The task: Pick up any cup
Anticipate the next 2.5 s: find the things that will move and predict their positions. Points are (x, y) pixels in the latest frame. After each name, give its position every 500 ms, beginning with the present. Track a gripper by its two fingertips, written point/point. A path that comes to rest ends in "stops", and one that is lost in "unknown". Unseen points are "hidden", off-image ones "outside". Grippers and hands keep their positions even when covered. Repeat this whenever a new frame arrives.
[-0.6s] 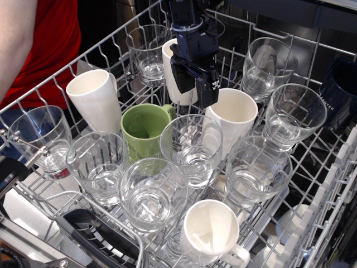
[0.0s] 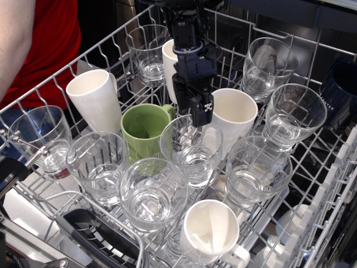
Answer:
clear drinking glass: (192, 150) (192, 150) (194, 149) (196, 147) (195, 139) (192, 132)
black robot gripper: (200, 126)/(184, 109) (197, 130)/(187, 114) (200, 137)/(187, 120) (193, 134)/(185, 120) (187, 125)/(181, 113) (184, 118)/(178, 107)

